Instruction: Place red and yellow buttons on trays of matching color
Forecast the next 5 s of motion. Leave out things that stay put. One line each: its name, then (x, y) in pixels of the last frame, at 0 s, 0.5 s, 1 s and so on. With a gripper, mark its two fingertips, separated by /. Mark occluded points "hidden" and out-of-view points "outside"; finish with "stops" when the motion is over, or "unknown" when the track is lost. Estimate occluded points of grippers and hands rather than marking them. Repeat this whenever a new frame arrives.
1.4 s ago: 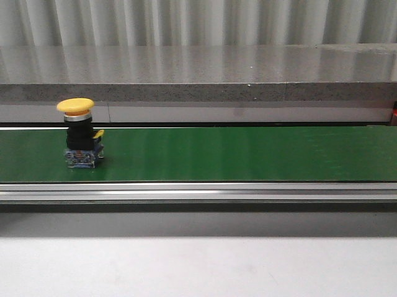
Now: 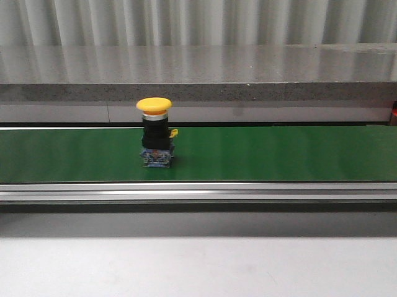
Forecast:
yellow push button: (156, 132) (185, 132) (213, 132) (239, 131) (266, 131) hidden hidden hidden hidden hidden hidden
red push button: hidden hidden hidden hidden (4, 132) (27, 132) (53, 132) (79, 132) (104, 131) (130, 131) (157, 131)

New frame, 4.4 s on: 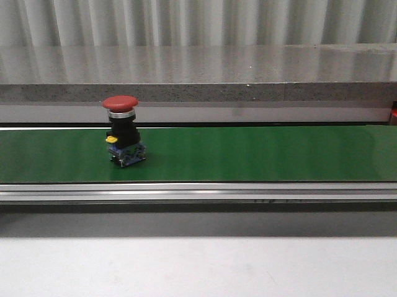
red push button: (123, 131) (151, 131) (177, 131) (202, 131) (228, 130) (255, 130) (280, 130) (302, 129) (372, 78) hidden hidden
black gripper: outside outside outside outside outside outside (305, 102)/(334, 102) (288, 122)/(314, 118) (355, 68)/(383, 68) outside outside

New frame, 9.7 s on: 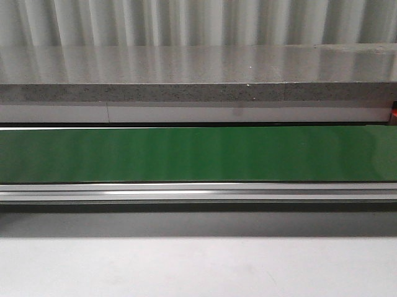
yellow push button: hidden hidden hidden hidden hidden hidden hidden hidden hidden (1, 133) (9, 131)

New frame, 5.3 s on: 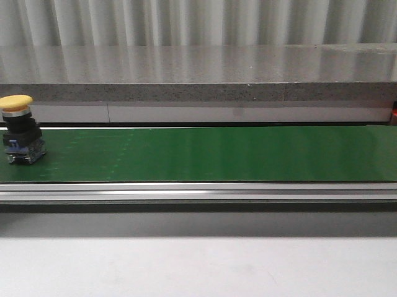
yellow push button: (22, 130) (47, 129) (73, 129) (94, 129) (121, 129) (147, 129) (173, 129) (198, 128) (224, 128) (249, 128) (276, 128)
red push button: hidden hidden hidden hidden hidden hidden hidden (2, 131) (13, 131) (34, 131) (58, 130)
black gripper: outside outside outside outside outside outside outside outside (348, 1)/(396, 10) (301, 24)/(358, 42) (269, 70)/(335, 88)

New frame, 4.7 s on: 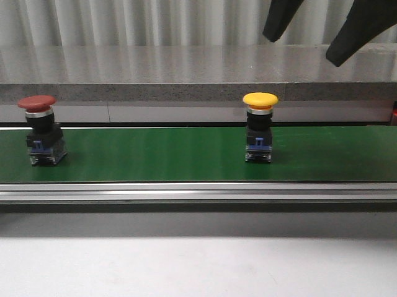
yellow push button: (259, 128) (287, 127) (311, 127) (330, 111) hidden hidden hidden hidden hidden hidden hidden
red push button: (43, 131) (68, 130) (94, 130) (120, 129) (146, 129) (173, 129) (201, 129) (227, 129) (251, 129) (277, 129) (305, 128)
black gripper: (269, 40)/(333, 63) (269, 90)/(336, 105) (290, 116)/(326, 120) (309, 100)/(345, 105) outside outside outside outside outside outside outside

